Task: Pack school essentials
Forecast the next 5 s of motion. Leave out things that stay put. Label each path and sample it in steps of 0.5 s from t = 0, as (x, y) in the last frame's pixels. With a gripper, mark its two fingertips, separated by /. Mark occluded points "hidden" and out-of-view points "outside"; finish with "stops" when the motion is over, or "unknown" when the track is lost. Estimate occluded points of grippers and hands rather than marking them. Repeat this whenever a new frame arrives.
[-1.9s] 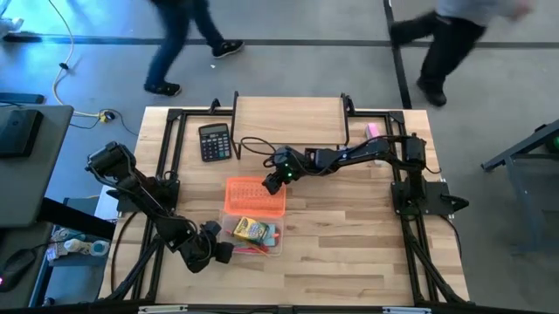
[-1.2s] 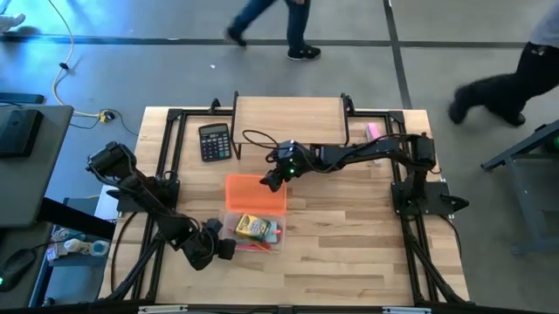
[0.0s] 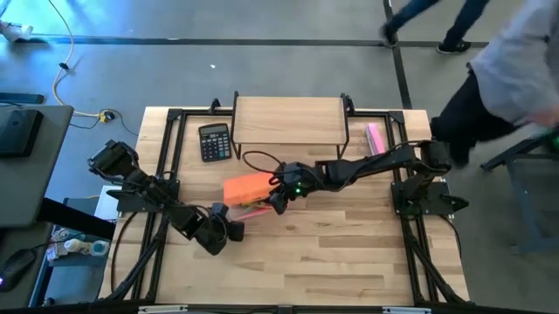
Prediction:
robot's left gripper: (235, 228)/(242, 229) (228, 243)/(234, 243) (228, 230)/(233, 232) (217, 207)/(222, 210) (219, 183)/(224, 188) (219, 172)/(224, 178) (219, 171)/(224, 177) (219, 174)/(224, 180) (217, 182)/(222, 188) (208, 195)/(214, 198) (214, 190)/(221, 193)
robot's right gripper: (264, 201)/(269, 195) (264, 198)/(269, 192) (279, 216)/(285, 208) (282, 218)/(288, 209) (284, 224)/(284, 223) (279, 217)/(279, 217) (279, 206)/(279, 206) (280, 215)/(280, 215) (283, 184)/(283, 184) (286, 180)/(286, 180) (285, 186)/(285, 186)

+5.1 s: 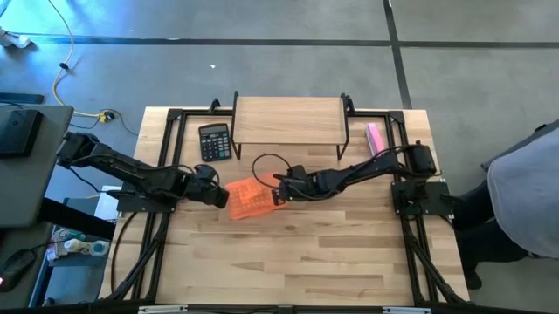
robot's left gripper: (216, 189)/(223, 192) (219, 184)/(225, 188) (215, 183)/(221, 187) (223, 173)/(228, 177) (235, 184)/(236, 186) (236, 190)/(236, 190) (236, 199)/(236, 199) (236, 198)/(236, 198) (235, 196)/(235, 196) (233, 195)/(233, 195) (221, 191)/(221, 191)
robot's right gripper: (285, 190)/(285, 190) (286, 203)/(286, 203) (288, 198)/(288, 198) (273, 185)/(273, 185) (271, 187)/(271, 187) (272, 192)/(272, 192) (274, 196)/(274, 196) (277, 198)/(277, 198) (278, 195)/(278, 195) (273, 188)/(273, 188) (257, 175)/(257, 175)

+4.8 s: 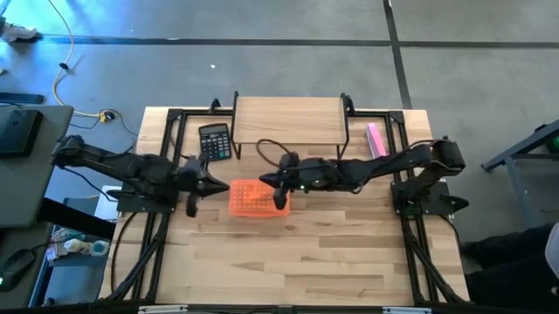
robot's left gripper: (231, 189)/(231, 189) (224, 198)/(224, 198) (223, 196)/(223, 196) (224, 186)/(224, 186) stops
robot's right gripper: (261, 180)/(261, 180) (260, 171)/(260, 171) (271, 167)/(271, 167) (331, 145)/(331, 145) (342, 162)/(342, 162) (339, 181)/(339, 181) (348, 175)/(348, 175) (353, 170)/(353, 170) stops

